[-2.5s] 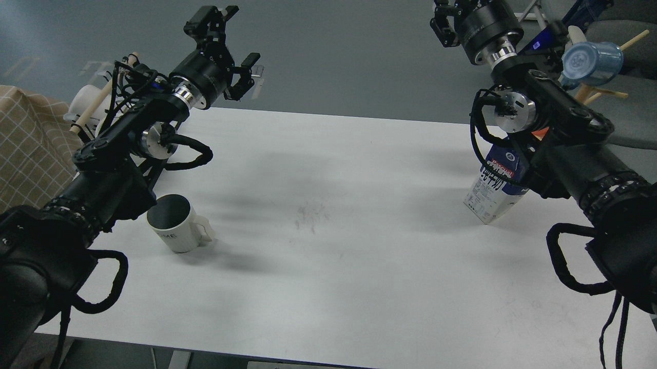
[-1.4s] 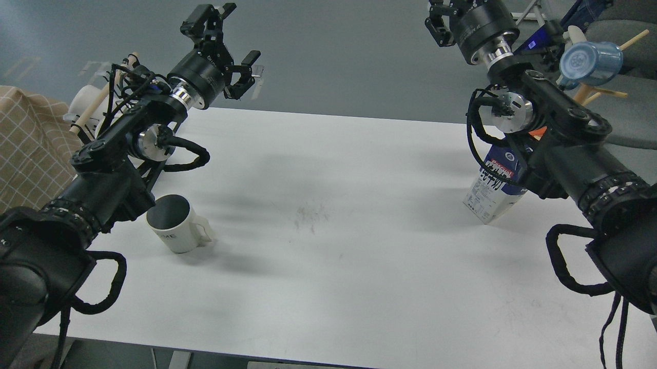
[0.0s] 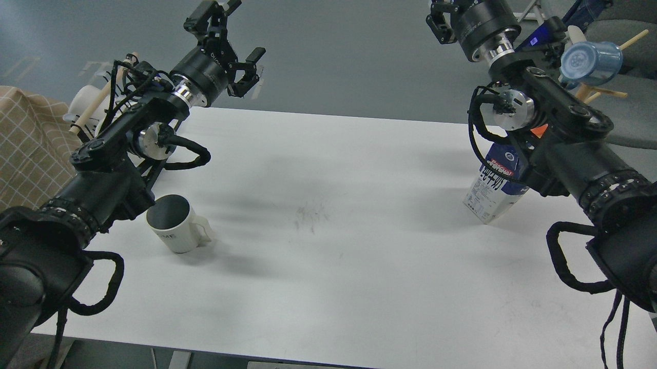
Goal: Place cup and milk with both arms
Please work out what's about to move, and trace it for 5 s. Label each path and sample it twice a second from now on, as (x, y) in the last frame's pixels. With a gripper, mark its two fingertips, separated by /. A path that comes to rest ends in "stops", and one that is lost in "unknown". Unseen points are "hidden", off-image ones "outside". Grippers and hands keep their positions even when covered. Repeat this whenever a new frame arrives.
white mug with dark interior: (179, 223) (179, 223) (179, 223) (179, 223) (179, 223) (179, 223) (187, 219) (234, 181) (312, 181) (336, 207) (335, 209)
robot's left gripper: (237, 3)/(259, 48) (234, 64)/(224, 97) (168, 181)/(133, 178) (158, 193)/(123, 186) (167, 205)/(133, 200) (159, 211)/(159, 211) (164, 208)/(164, 208) (204, 172)/(204, 172) (292, 162)/(292, 162) (319, 189)/(319, 189) (316, 196)/(316, 196)
robot's right gripper: outside outside outside/(402, 23) outside/(400, 29) outside/(399, 28) outside/(403, 28) outside/(403, 28) outside/(408, 22) outside outside outside/(409, 3)

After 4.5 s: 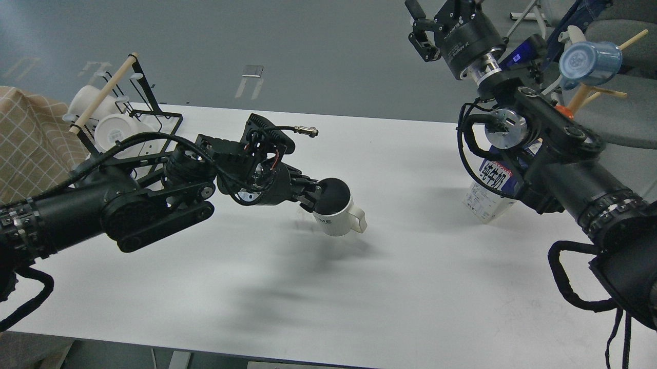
robot's left gripper: (319, 189)/(319, 189) (316, 196)/(316, 196) (327, 205)/(306, 185) (336, 173)/(307, 152) (278, 1)/(262, 40) outside/(244, 34) outside/(248, 35) outside/(249, 36) outside/(257, 39) stops
robot's right gripper: outside outside/(409, 3) outside/(408, 4) outside/(411, 6) outside outside outside (616, 144)/outside (542, 184)/(577, 164) (507, 180)/(534, 166) (504, 175)/(504, 175)

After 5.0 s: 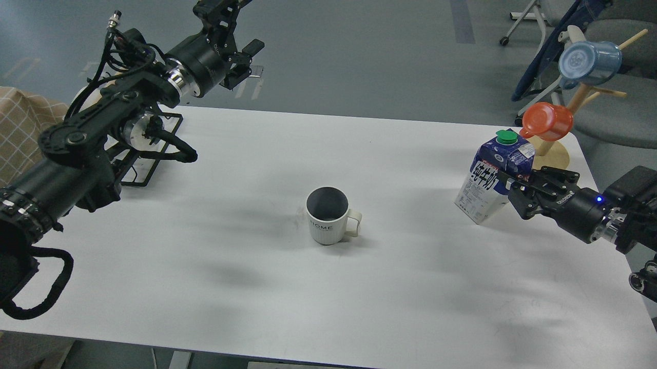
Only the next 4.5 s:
blue and white milk carton: (494, 177) (472, 167) (417, 158) (383, 166) (376, 172) (374, 175) (378, 177) stops
robot's left gripper: outside/(257, 41) outside/(257, 42) outside/(253, 42) (243, 2)/(252, 47) (243, 2)/(252, 47) (242, 5)/(251, 50) (242, 4)/(251, 49) (243, 4)/(251, 49) (244, 4)/(253, 49) outside/(248, 33)
robot's right gripper: (504, 175)/(504, 175) (488, 165)/(488, 165) (421, 157)/(421, 157) (391, 166)/(391, 166) (380, 171)/(380, 171) (374, 182)/(390, 165) (377, 184)/(397, 163) (416, 188)/(438, 165) (502, 116)/(530, 95) outside

